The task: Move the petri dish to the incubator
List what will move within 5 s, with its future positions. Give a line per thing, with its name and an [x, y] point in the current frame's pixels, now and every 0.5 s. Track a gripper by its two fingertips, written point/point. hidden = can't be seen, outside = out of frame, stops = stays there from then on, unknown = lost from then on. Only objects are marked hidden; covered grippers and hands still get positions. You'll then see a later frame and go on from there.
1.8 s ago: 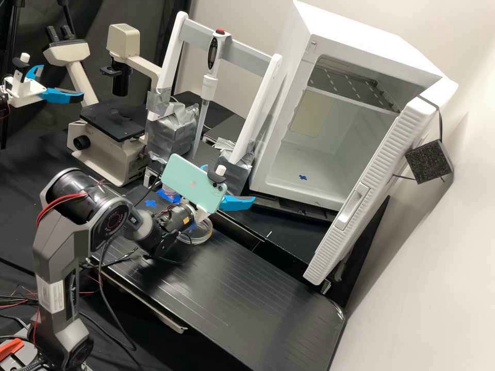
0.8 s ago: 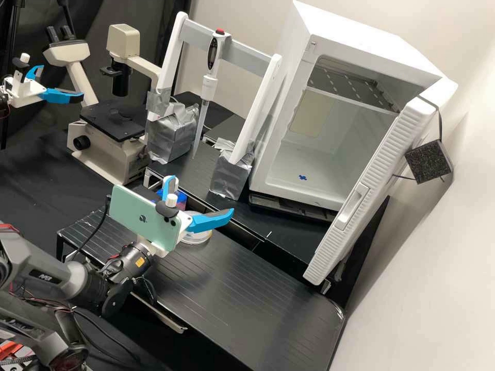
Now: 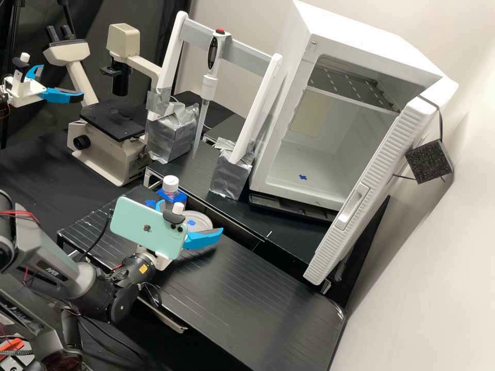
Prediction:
robot's right gripper: [221, 232]/[163, 204] [218, 238]/[161, 209] [223, 237]/[166, 209] [227, 236]/[172, 207] [225, 231]/[169, 203] [227, 232]/[172, 205] [224, 230]/[167, 208] [222, 233]/[164, 210] [217, 223]/[155, 202] [213, 239]/[152, 216] [211, 234]/[163, 216]

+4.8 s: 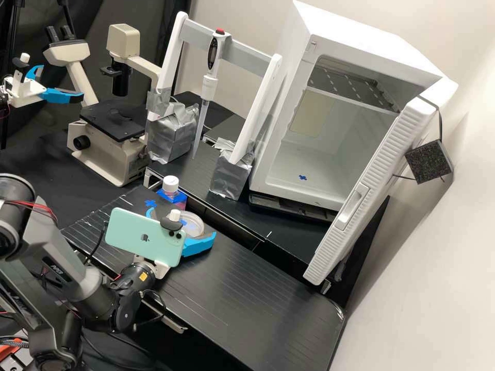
clear petri dish: [185, 227] [185, 227] [195, 225] [204, 222] [224, 226] [291, 206] [309, 179] [306, 179] [303, 179] stops
robot's right gripper: [215, 241]/[154, 216] [211, 234]/[164, 216] [211, 233]/[164, 215] [211, 229]/[163, 211] [248, 240]/[209, 206] [313, 222]/[278, 185] [332, 192]/[297, 162] [328, 181]/[292, 156] [328, 190]/[285, 160] [328, 190]/[284, 160] [321, 196]/[274, 166]

